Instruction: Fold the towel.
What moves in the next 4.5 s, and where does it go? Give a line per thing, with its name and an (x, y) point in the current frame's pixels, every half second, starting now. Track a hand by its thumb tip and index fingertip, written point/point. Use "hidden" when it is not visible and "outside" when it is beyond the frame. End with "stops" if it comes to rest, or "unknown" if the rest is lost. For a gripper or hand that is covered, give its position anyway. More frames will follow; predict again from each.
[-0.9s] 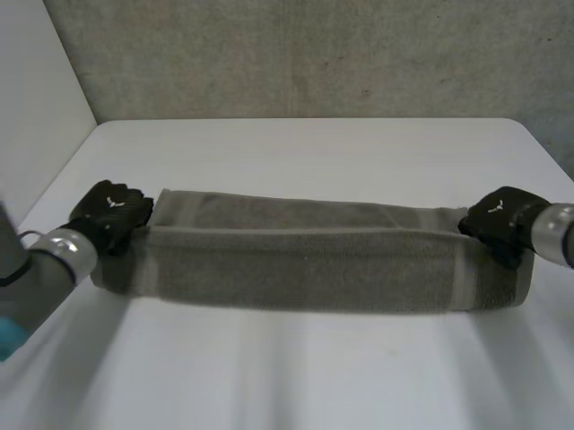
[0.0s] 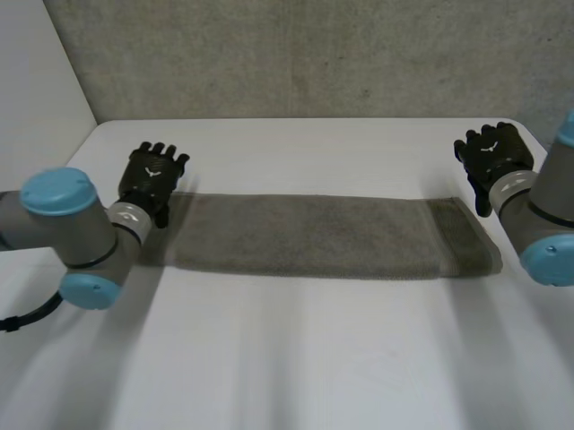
gray towel: (314, 236) (344, 240) (375, 245) (393, 248) (322, 251) (322, 251) (305, 254) (290, 260) stops
left robot hand: (162, 225)/(187, 157) (162, 233)/(181, 159) (162, 240)/(176, 161) (161, 246)/(171, 162) (171, 254)/(185, 169) (241, 262)/(266, 176) (231, 258)/(250, 172) (191, 235)/(201, 146) (234, 269)/(245, 189) (259, 289)/(272, 215)
right robot hand: (484, 213)/(458, 146) outside outside (561, 184)/(545, 152) (249, 276)/(231, 262) (402, 265)/(382, 221) (370, 215)/(349, 184) (242, 279)/(218, 257) (295, 284)/(269, 231) (326, 287)/(300, 216)

